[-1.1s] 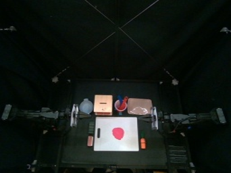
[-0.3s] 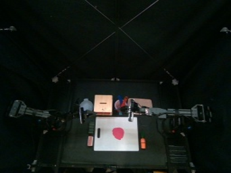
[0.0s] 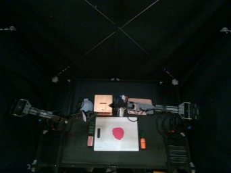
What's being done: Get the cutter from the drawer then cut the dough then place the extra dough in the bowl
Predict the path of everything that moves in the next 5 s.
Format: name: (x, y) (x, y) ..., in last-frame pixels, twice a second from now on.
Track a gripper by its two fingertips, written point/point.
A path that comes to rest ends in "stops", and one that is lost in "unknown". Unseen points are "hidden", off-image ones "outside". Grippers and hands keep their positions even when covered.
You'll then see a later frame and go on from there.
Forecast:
left gripper: (98, 113)/(98, 114) (101, 116)/(98, 114) (102, 117)/(98, 114) (103, 117)/(98, 114) (103, 116)/(99, 114) (104, 115)/(100, 113) (105, 114)/(101, 113) (105, 114)/(102, 113) (104, 115)/(103, 114) (104, 116)/(103, 116) (104, 119)/(103, 118)
right gripper: (109, 106)/(109, 105) (104, 106)/(104, 105) stops

